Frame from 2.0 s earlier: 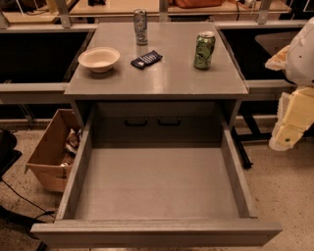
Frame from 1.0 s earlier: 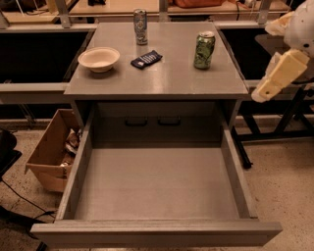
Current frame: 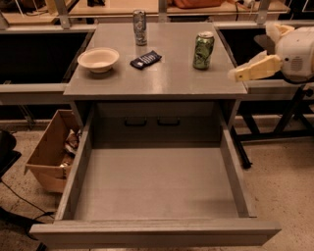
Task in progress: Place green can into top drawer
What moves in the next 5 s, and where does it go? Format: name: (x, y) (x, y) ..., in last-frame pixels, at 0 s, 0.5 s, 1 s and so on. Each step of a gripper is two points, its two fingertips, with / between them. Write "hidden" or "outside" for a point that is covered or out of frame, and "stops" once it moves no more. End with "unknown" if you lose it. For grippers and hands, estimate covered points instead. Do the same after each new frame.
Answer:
green soda can: (204, 51) (204, 51) (204, 51) (204, 51) (204, 51) (204, 51) (204, 51) (203, 50) (203, 50) (211, 49) (220, 49)
robot gripper with yellow fingers: (232, 75)/(268, 26) (221, 75)/(260, 32) (210, 75)/(251, 37) (191, 65)/(235, 41) (183, 58)/(228, 40) (181, 51)/(223, 35) (180, 45)/(219, 30) (186, 45)/(213, 34) (192, 45)/(207, 37) (199, 46)/(216, 35) (207, 47)/(225, 34)

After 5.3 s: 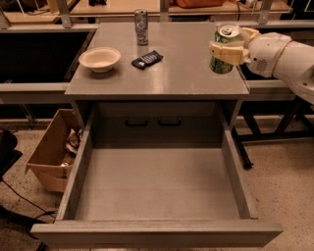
green soda can: (225, 49) (244, 61) (247, 69) (233, 78) (189, 104) (160, 132) (143, 150) (132, 161) (129, 162) stops
robot gripper with yellow fingers: (211, 48)/(231, 32) (229, 63)/(249, 42) (233, 73)/(251, 50) (219, 81)/(236, 59) (176, 107)/(191, 87) (148, 134)/(161, 115) (131, 153)/(143, 134) (120, 164)/(132, 145) (117, 165)/(129, 147) (117, 165)/(129, 146) (118, 163)/(130, 144)

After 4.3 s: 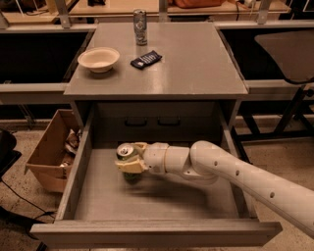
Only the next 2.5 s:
robot gripper with yellow fingers: (117, 165)/(129, 147) (118, 163)/(130, 145) (117, 171)/(135, 139) (117, 179)/(139, 135) (116, 175)/(138, 127) (130, 140)/(155, 93)

